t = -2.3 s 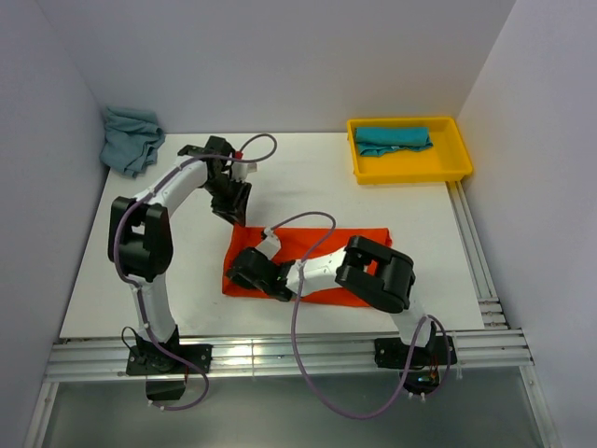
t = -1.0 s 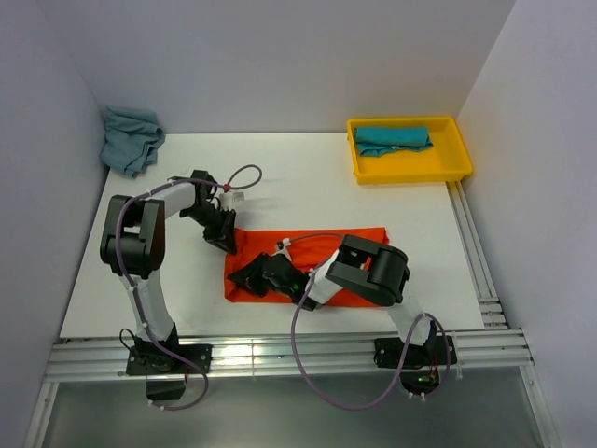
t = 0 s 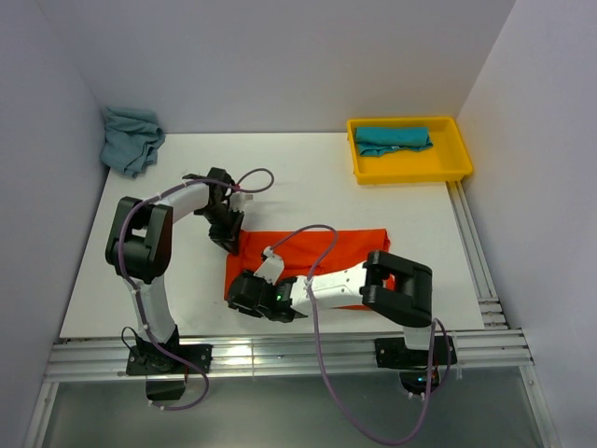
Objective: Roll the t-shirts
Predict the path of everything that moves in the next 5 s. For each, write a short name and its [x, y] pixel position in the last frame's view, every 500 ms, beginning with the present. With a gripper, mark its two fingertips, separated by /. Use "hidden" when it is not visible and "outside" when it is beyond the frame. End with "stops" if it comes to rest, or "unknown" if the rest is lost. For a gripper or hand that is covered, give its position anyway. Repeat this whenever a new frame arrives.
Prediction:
robot's left gripper: [236, 254]/[236, 254] [235, 253]/[236, 253] [235, 252]/[236, 252] [236, 252]/[236, 252] [234, 244]/[243, 246] [228, 228]/[240, 230] [229, 255]/[239, 256] [237, 254]/[239, 254] [237, 254]/[239, 254] [235, 252]/[244, 253] [228, 243]/[239, 243]
robot's right gripper: [231, 299]/[243, 303] [225, 272]/[237, 275] [224, 261]/[236, 263] [228, 266]/[240, 268] [234, 269]/[236, 270] [236, 271]/[237, 272] [234, 276]/[235, 277] [229, 271]/[237, 279] [233, 290]/[241, 294] [239, 298]/[240, 299] [234, 297]/[235, 299]

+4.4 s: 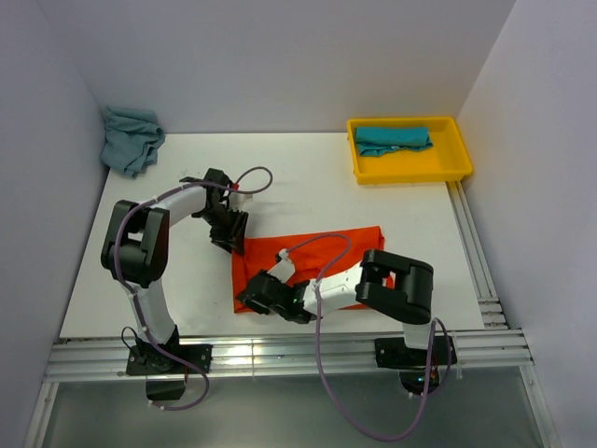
robot's left gripper: [235, 253]/[243, 254] [229, 243]/[240, 243] [226, 263]/[235, 262] [235, 263]/[238, 263] [233, 263]/[236, 264] [234, 263]/[236, 264] [234, 260]/[237, 261] [235, 260]/[237, 261] [235, 260]/[238, 261] [235, 261]/[240, 262] [230, 232]/[242, 234]
robot's right gripper: [239, 298]/[240, 299] [235, 298]/[236, 299] [230, 293]/[231, 294] [224, 292]/[233, 301] [227, 309]/[244, 315] [227, 283]/[237, 285] [225, 267]/[234, 268] [225, 279]/[238, 280] [228, 283]/[240, 284] [239, 288]/[243, 289] [242, 293]/[245, 294]

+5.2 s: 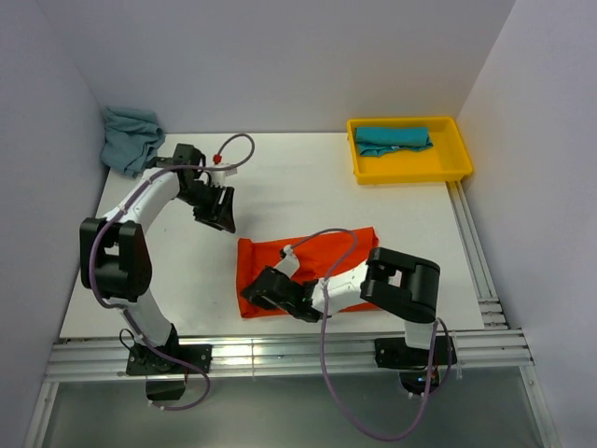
orange t-shirt: [308, 273] [301, 273] [301, 274] [300, 275] [300, 275] [300, 275] [299, 275] [299, 275] [299, 275] [298, 274] [290, 273]
robot's left gripper: [224, 229]/[235, 231] [227, 258]/[237, 258] [238, 261]/[241, 262] [237, 261]/[239, 262] [236, 263]/[239, 264] [235, 262]/[238, 262] [235, 261]/[238, 262] [233, 261]/[238, 262] [232, 257]/[241, 259] [226, 247]/[238, 249] [216, 226]/[227, 227]
robot's right gripper: [243, 292]/[245, 293] [234, 287]/[235, 289] [234, 287]/[238, 292] [232, 297]/[238, 301] [229, 307]/[243, 312] [224, 283]/[236, 286] [226, 270]/[237, 271] [225, 273]/[236, 275] [229, 276]/[240, 277] [235, 278]/[244, 279] [224, 282]/[230, 283]

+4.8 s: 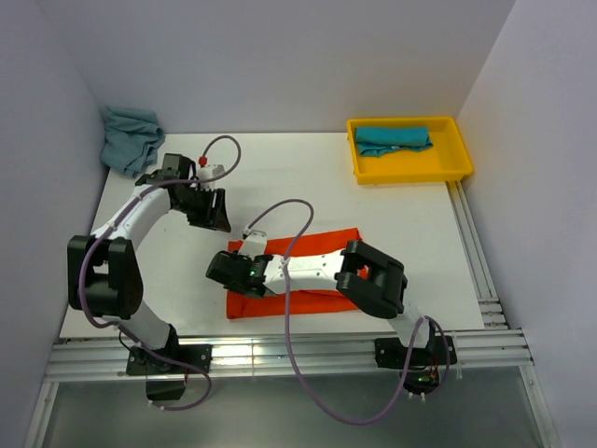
orange t-shirt: [297, 273] [277, 273] stops
robot's left gripper: [218, 228]/[231, 230] [210, 236]/[220, 237] [203, 241]/[215, 242] [201, 250]/[215, 252] [217, 253]/[218, 254] [218, 250]/[219, 250] [220, 251]/[220, 251] [220, 251]/[221, 251] [220, 251]/[224, 252] [216, 247]/[228, 250] [208, 235]/[221, 237]
robot's right gripper: [231, 281]/[239, 282] [216, 283]/[220, 284] [215, 277]/[218, 279] [216, 273]/[218, 275] [218, 272]/[220, 275] [221, 268]/[232, 272] [221, 266]/[232, 269] [212, 268]/[223, 270] [215, 276]/[227, 277] [215, 278]/[230, 279] [221, 278]/[223, 279]

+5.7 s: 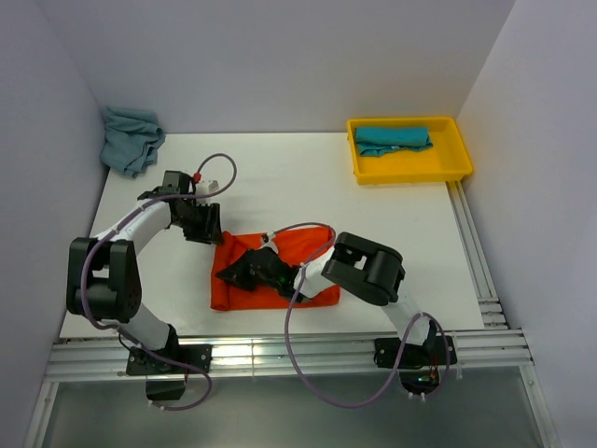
robot's left gripper: [212, 242]/[224, 242] [225, 250]/[228, 251] [226, 251]/[226, 251] [226, 251]/[226, 251] [226, 251]/[226, 251] [222, 250]/[230, 251] [221, 247]/[232, 248] [227, 250]/[227, 250] stops
robot's right gripper: [219, 275]/[220, 277] [220, 275]/[222, 276] [222, 269]/[235, 274] [211, 270]/[226, 272] [218, 278]/[227, 278] [226, 281]/[227, 281] [222, 277]/[222, 277] [217, 272]/[222, 277] [224, 275]/[238, 281] [211, 272]/[227, 274] [214, 279]/[229, 279]

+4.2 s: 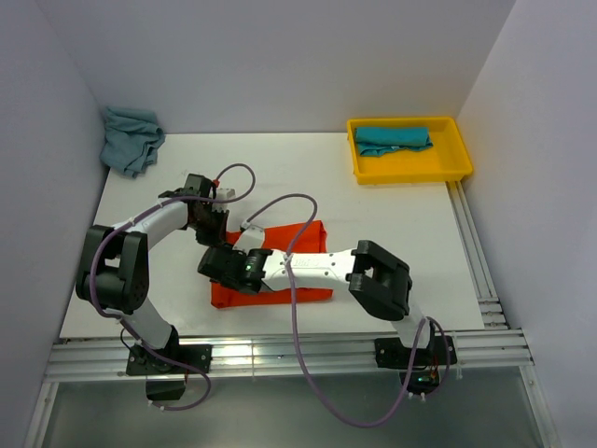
robot's right gripper: [219, 273]/[236, 277] [209, 274]/[225, 276] [217, 280]/[230, 281] [223, 281]/[226, 281] [227, 277]/[229, 279] [222, 272]/[223, 273] [219, 270]/[230, 277] [220, 267]/[235, 271] [213, 271]/[229, 272] [219, 276]/[234, 278] [226, 277]/[228, 277]

